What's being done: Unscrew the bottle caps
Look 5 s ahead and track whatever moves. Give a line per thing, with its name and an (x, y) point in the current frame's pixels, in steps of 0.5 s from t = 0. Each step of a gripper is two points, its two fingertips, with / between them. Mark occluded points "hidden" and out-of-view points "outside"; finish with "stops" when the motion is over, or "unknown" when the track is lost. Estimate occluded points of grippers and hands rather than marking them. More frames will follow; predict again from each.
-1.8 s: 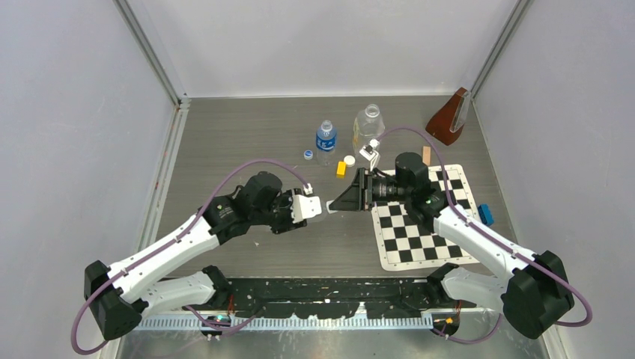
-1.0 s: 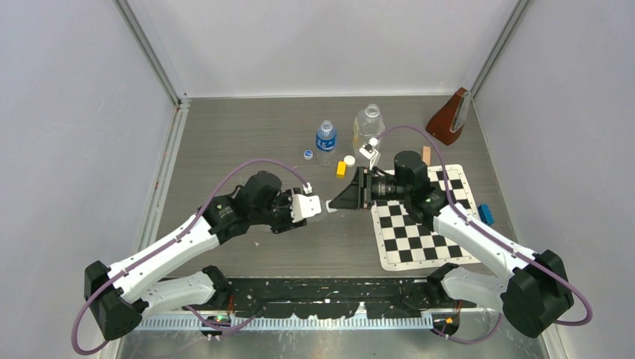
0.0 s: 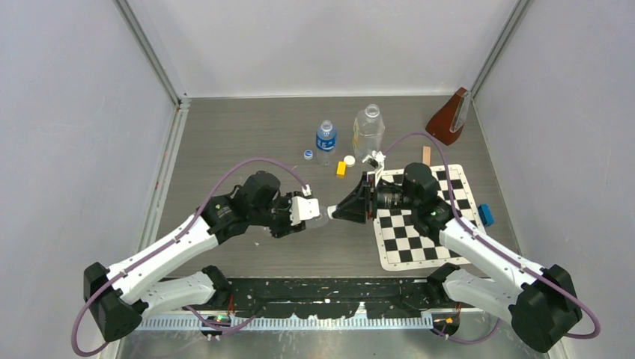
clear plastic bottle: (296, 217) (297, 228) (298, 236) (303, 244) (302, 219) (302, 200) (306, 192) (307, 190) (309, 190) (319, 194) (322, 196)
white and blue bottle cap: (331, 212) (333, 221) (335, 230) (340, 236) (334, 205) (329, 177) (328, 164) (327, 160) (328, 160) (334, 159) (336, 160)
robot's left gripper: (300, 215)/(302, 229) (303, 225)/(303, 239) (304, 236)/(303, 250) (307, 245)/(305, 258) (307, 215)/(310, 229) (303, 189)/(311, 200) (305, 186)/(315, 195) (308, 187)/(318, 196) (311, 187)/(321, 195) (326, 190)/(332, 199) (334, 198)/(334, 208)
robot's right gripper: (334, 213)/(335, 207) (337, 224)/(336, 214) (340, 234)/(338, 222) (341, 235)/(338, 224) (339, 205)/(347, 187) (345, 163)/(360, 165) (331, 154)/(344, 158) (325, 154)/(334, 157) (326, 154)/(332, 155) (329, 151)/(333, 150) (327, 158)/(326, 153)

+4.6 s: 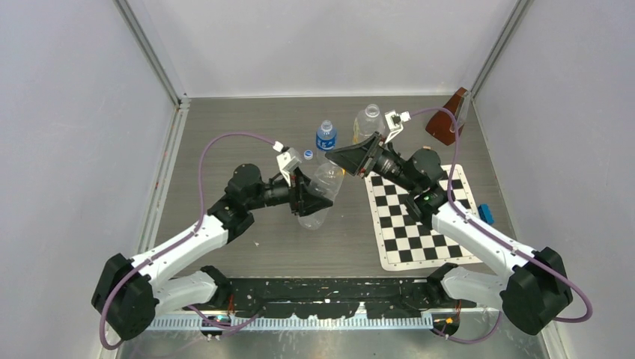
robot's left gripper: (328, 192)/(332, 201) (335, 200)/(333, 210) (333, 197)/(333, 207) (319, 189)/(326, 198) (313, 189)/(321, 198) (313, 189)/(321, 198) (312, 189)/(321, 198) (313, 189)/(322, 198) (329, 193)/(332, 202) (333, 199)/(329, 207) (321, 184)/(325, 193)
robot's right gripper: (328, 153)/(330, 151) (328, 161)/(325, 156) (333, 156)/(330, 151) (329, 152)/(339, 151) (324, 158)/(337, 159) (329, 156)/(336, 156) (327, 155)/(334, 156) (326, 155)/(332, 156) (331, 151)/(333, 150) (335, 159)/(332, 156) (346, 146)/(352, 142)

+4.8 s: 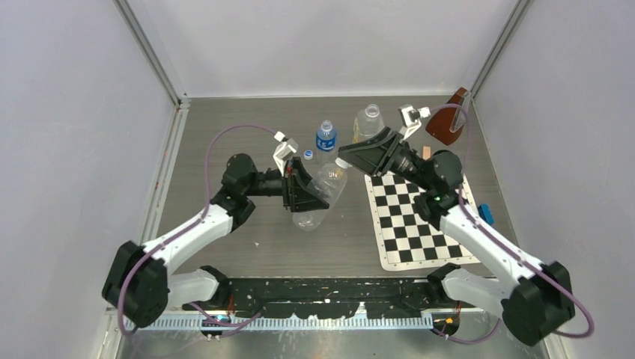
clear plastic bottle: (320, 196) (295, 199) (293, 204) (293, 205) (292, 206) (291, 206) (290, 207) (291, 213) (293, 222) (294, 228) (297, 229)
white and blue bottle cap: (343, 163) (330, 177) (328, 191) (327, 196) (327, 197) (327, 197) (326, 198) (328, 204) (331, 214) (334, 221) (337, 221)
robot's left gripper: (329, 194)/(329, 202) (295, 195)/(301, 206) (291, 200)/(294, 213) (291, 199)/(295, 213) (291, 200)/(294, 214) (291, 200)/(294, 214) (290, 201)/(294, 214) (297, 210)/(299, 224) (299, 222)/(299, 236) (301, 225)/(301, 239) (304, 232)/(303, 245)
robot's right gripper: (340, 152)/(340, 147) (347, 157)/(358, 159) (330, 180)/(335, 188) (326, 184)/(329, 190) (329, 194)/(332, 198) (327, 196)/(330, 200) (324, 195)/(327, 198) (330, 206)/(331, 202) (333, 222)/(332, 211) (336, 225)/(334, 212) (341, 229)/(338, 216)

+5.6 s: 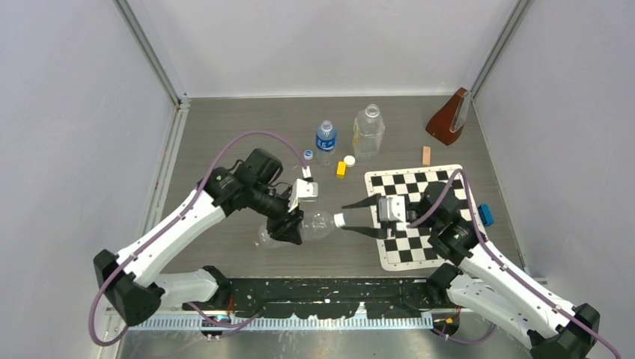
clear plastic bottle: (300, 229) (294, 215) (290, 203) (290, 203) (290, 202) (292, 202) (294, 205) (295, 216) (296, 228) (298, 236) (288, 212)
white and blue bottle cap: (339, 220) (330, 205) (323, 193) (322, 192) (323, 192) (326, 193) (330, 198) (333, 210) (335, 221) (337, 228) (324, 198)
robot's left gripper: (302, 228)/(302, 240) (284, 198)/(288, 212) (285, 196)/(289, 210) (285, 194)/(289, 208) (285, 194)/(290, 208) (289, 194)/(293, 208) (296, 198)/(299, 212) (299, 210)/(300, 225) (303, 227)/(302, 242) (305, 237)/(302, 251) (285, 206)/(290, 218)
robot's right gripper: (343, 226)/(342, 206) (329, 184)/(342, 176) (321, 185)/(327, 190) (321, 185)/(327, 191) (323, 191)/(324, 192) (326, 192)/(329, 193) (332, 197)/(335, 195) (335, 208)/(337, 202) (337, 225)/(336, 213) (339, 233)/(336, 219) (331, 205)/(342, 180)

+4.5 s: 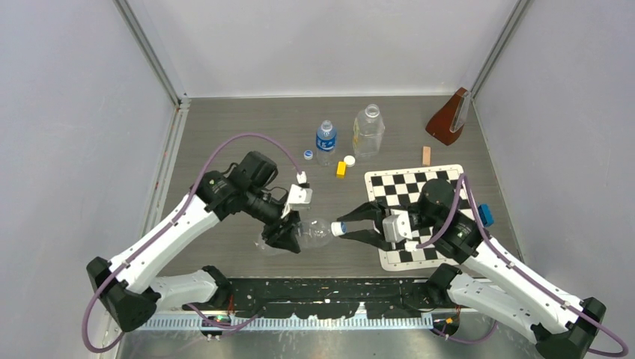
clear plastic bottle: (298, 236) (288, 212) (291, 202) (291, 201) (291, 202) (294, 208) (296, 217) (290, 208) stops
white and blue bottle cap: (337, 228) (324, 198) (324, 190) (324, 190) (324, 190) (329, 200) (334, 211) (326, 200) (324, 198) stops
robot's left gripper: (304, 237)/(302, 250) (284, 204)/(290, 217) (288, 194)/(292, 208) (287, 194)/(292, 208) (287, 193)/(292, 207) (292, 204)/(296, 218) (300, 217)/(301, 231) (289, 204)/(292, 218) (288, 198)/(292, 212) stops
robot's right gripper: (339, 233)/(336, 218) (331, 203)/(343, 179) (331, 171)/(341, 177) (326, 174)/(330, 181) (323, 184)/(326, 189) (328, 197)/(330, 195) (339, 217)/(337, 195) (338, 189)/(346, 174) (323, 190)/(331, 187) (326, 203)/(334, 200) (329, 208)/(339, 206)

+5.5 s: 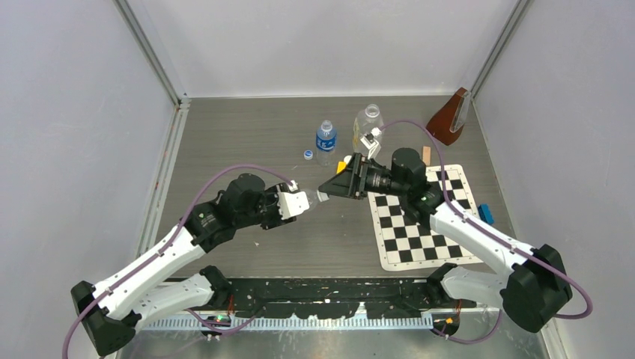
clear plastic bottle: (288, 205) (288, 206) (292, 215) (294, 222) (290, 225) (280, 192) (272, 165) (272, 166) (272, 168) (284, 178) (292, 185)
white and blue bottle cap: (322, 195) (324, 196) (331, 210) (337, 219) (343, 213) (340, 200) (338, 194) (339, 197) stops
robot's left gripper: (285, 199)/(290, 213) (286, 198)/(290, 212) (294, 210)/(297, 225) (296, 221)/(296, 236) (296, 236)/(292, 248) (271, 181)/(282, 190) (264, 163)/(276, 169) (266, 165)/(279, 172) (269, 168)/(281, 175) (287, 178)/(296, 188) (289, 180)/(302, 196)
robot's right gripper: (320, 188)/(327, 190) (321, 190)/(324, 191) (330, 209)/(331, 203) (339, 223)/(335, 211) (344, 221)/(341, 208) (334, 198)/(338, 190) (340, 195)/(349, 195) (336, 196)/(350, 195) (334, 180)/(355, 180) (306, 149)/(322, 150) (302, 158)/(309, 158)

